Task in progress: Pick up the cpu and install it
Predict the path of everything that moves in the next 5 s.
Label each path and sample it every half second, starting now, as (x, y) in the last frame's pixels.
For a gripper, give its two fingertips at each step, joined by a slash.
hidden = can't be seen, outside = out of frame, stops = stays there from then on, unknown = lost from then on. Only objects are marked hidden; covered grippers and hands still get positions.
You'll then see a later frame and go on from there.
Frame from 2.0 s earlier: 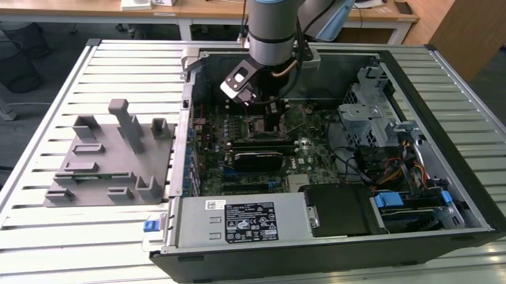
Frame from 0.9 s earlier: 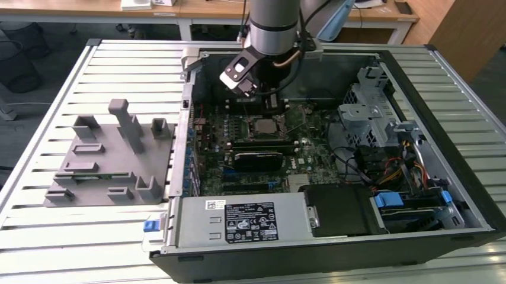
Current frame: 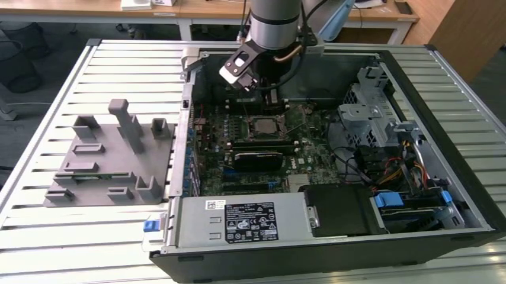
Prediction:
gripper: (266, 116)/(266, 116) (266, 115)/(266, 115) (266, 114)/(266, 113) (266, 111)/(266, 111) (266, 110)/(266, 109) (267, 107)/(266, 107) (267, 105)/(267, 105) (267, 108)/(267, 108) (268, 109)/(268, 109) (272, 109)/(272, 109) (272, 106)/(272, 106)

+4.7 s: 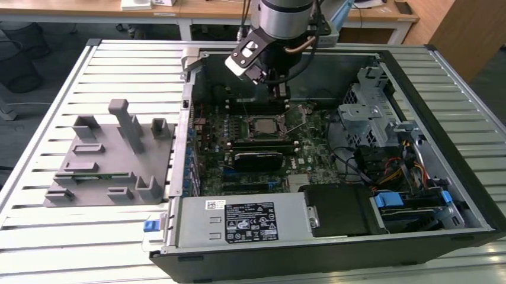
gripper: (272, 108)/(272, 108) (272, 106)/(272, 106) (275, 106)/(275, 106) (277, 105)/(277, 105) (280, 105)/(280, 105) (284, 105)/(284, 105) (288, 106)/(288, 105) (290, 106)/(290, 105) (292, 106)/(292, 106) (294, 106)/(294, 106) (296, 106)/(296, 106)

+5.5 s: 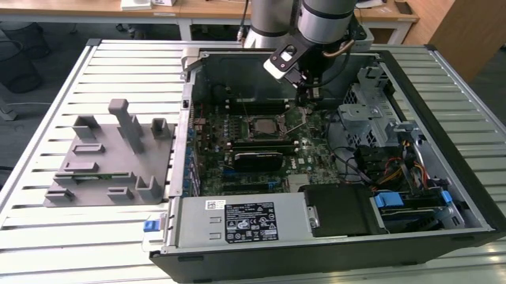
gripper: (299, 108)/(299, 108) (303, 109)/(303, 109) (306, 110)/(306, 109) (308, 111)/(308, 110) (309, 111)/(309, 111) (310, 112)/(310, 111) (311, 113)/(311, 113) (310, 116)/(310, 115) stops

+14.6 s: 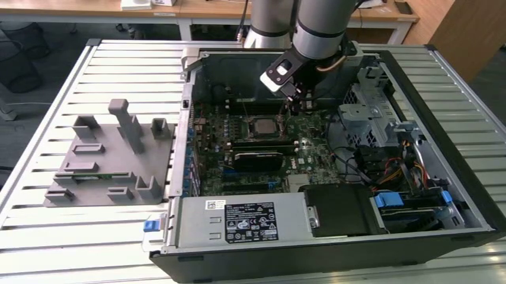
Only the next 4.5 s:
metal CPU socket cover: (284, 116) (283, 116) (283, 116) (283, 116) (282, 116) (282, 116) (281, 116) (281, 116) (275, 120) (266, 127)

